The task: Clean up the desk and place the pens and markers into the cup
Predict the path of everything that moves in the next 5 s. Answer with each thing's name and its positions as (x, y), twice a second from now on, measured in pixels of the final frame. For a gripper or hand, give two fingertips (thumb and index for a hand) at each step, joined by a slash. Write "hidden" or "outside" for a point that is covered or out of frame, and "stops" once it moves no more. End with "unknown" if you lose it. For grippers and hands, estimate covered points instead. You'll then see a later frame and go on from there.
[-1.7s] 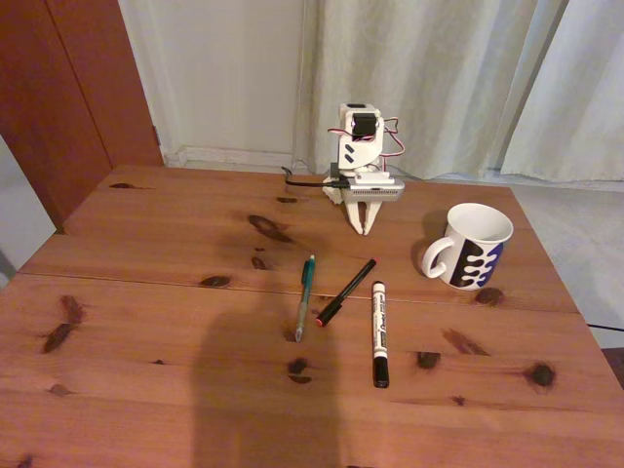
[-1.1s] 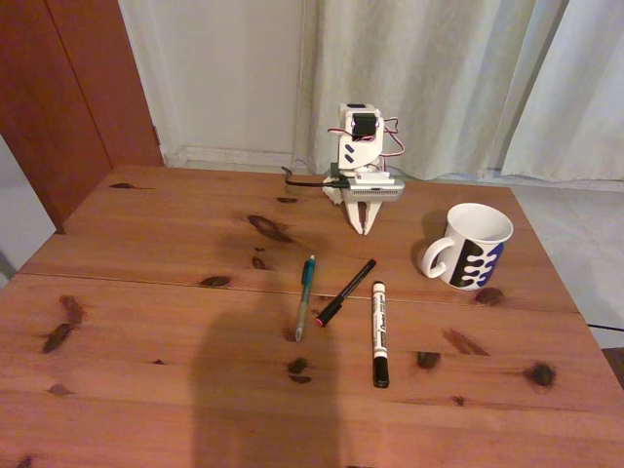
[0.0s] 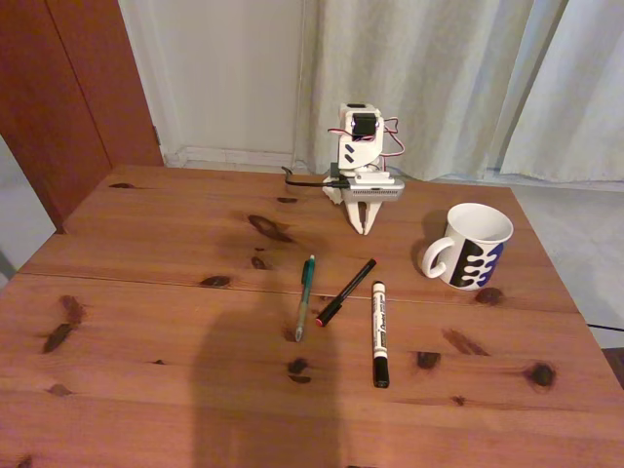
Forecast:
teal and clear pen: (305, 297) (305, 297) (305, 297) (305, 297) (305, 297) (305, 297) (305, 297) (313, 297) (311, 285) (336, 245) (412, 183)
white robot gripper: (362, 233)/(366, 234) (353, 240)/(357, 242) (344, 248)/(348, 250) (334, 255)/(339, 257) (302, 273)/(310, 275) (286, 287)/(308, 290) (289, 293)/(312, 296) (305, 293)/(322, 295) (304, 284)/(317, 288) (329, 247)/(342, 248) (407, 192)/(421, 188)

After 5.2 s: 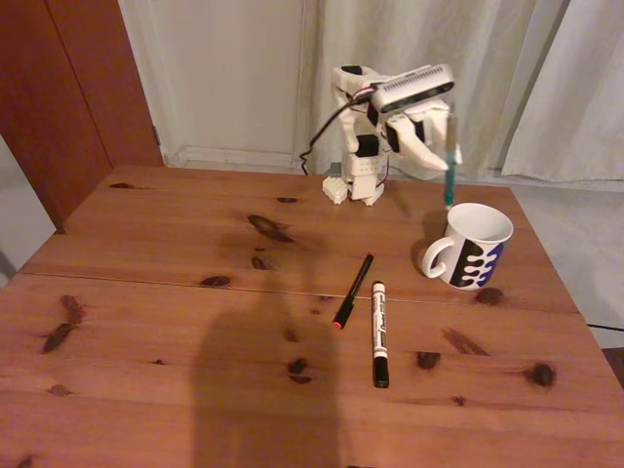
teal and clear pen: (450, 156) (482, 159) (488, 185) (479, 227) (475, 244) stops
white robot gripper: (446, 169)/(460, 163) (477, 171)/(489, 165) (484, 191)/(494, 181) (467, 214)/(481, 202) (413, 228)/(433, 222) (351, 255)/(372, 255) (337, 269)/(358, 269) (349, 268)/(370, 268) (354, 269)/(374, 271) (353, 271)/(372, 275) (353, 272)/(371, 277)

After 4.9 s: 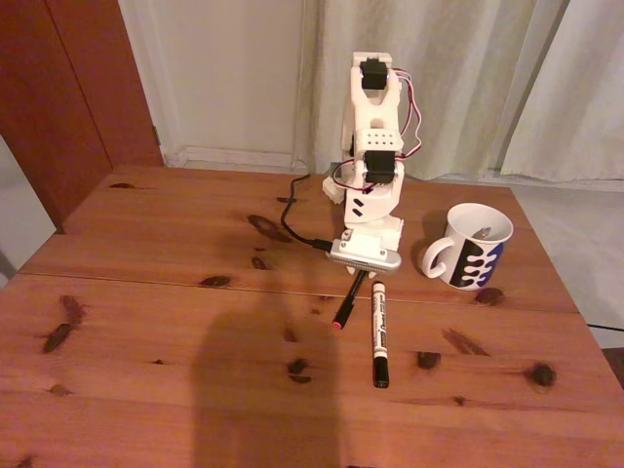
black pen with red ends: (353, 292) (355, 281) (367, 265) (415, 229) (463, 192) (495, 177) (495, 195) (479, 215) (461, 224) stops
white robot gripper: (352, 273)/(371, 278) (356, 270)/(373, 275) (369, 262)/(383, 267) (412, 235)/(426, 235) (456, 208)/(469, 204) (484, 198)/(496, 191) (483, 212)/(494, 204) (473, 225)/(484, 214) (460, 224)/(474, 215) (435, 225)/(451, 219) (394, 249)/(411, 248)

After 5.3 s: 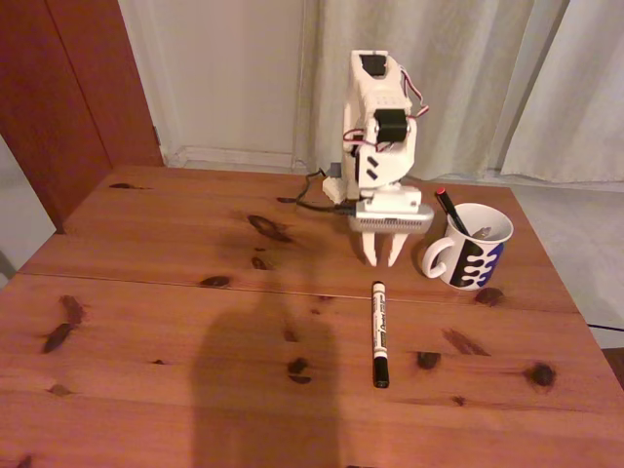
white marker with black cap: (379, 334) (379, 334) (379, 334) (375, 334) (364, 326) (354, 281) (385, 194) (462, 136) (498, 145) (489, 169) (492, 170)
white robot gripper: (373, 264)/(390, 264) (379, 287)/(406, 287) (374, 309)/(399, 310) (369, 312)/(387, 314) (360, 308)/(377, 311) (355, 278)/(373, 279) (388, 218)/(406, 212) (455, 170)/(472, 158) (485, 175)/(501, 161) (479, 191)/(494, 176) (477, 193)/(491, 178)

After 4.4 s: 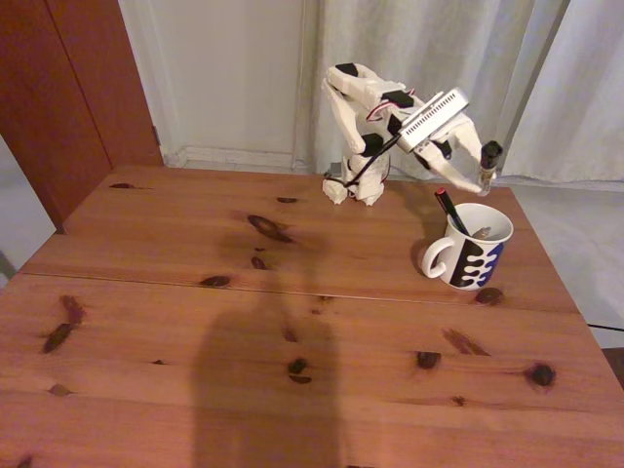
white marker with black cap: (488, 169) (491, 169) (494, 170) (492, 170) (490, 164) (494, 167) (501, 185) (505, 192) (508, 228) (539, 367) (561, 393)
white robot gripper: (480, 190)/(494, 175) (478, 192)/(491, 178) (476, 194)/(489, 180) (475, 196)/(487, 182) (478, 191)/(489, 178) (480, 195)/(492, 181) (485, 208)/(496, 194) (489, 214)/(499, 199) (484, 217)/(495, 204) (483, 217)/(496, 207) (487, 211)/(500, 202)

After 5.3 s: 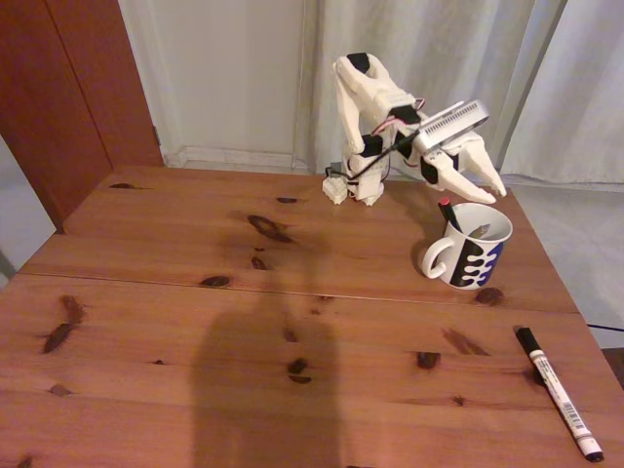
white marker with black cap: (560, 394) (560, 394) (560, 394) (560, 394) (560, 394) (560, 394) (448, 351) (362, 305) (353, 294) stops
white robot gripper: (494, 201)/(505, 194) (475, 218)/(483, 216) (456, 228)/(462, 230) (434, 213)/(441, 214) (410, 214)/(417, 215) (386, 219)/(392, 221) (379, 225)/(385, 227) (378, 227)/(384, 229) (376, 233)/(381, 236) (372, 243)/(377, 246) (367, 250)/(372, 253)
human hand: outside outside outside outside outside (573, 466)/(577, 442) (436, 377)/(424, 331) (417, 339)/(400, 306) outside outside outside

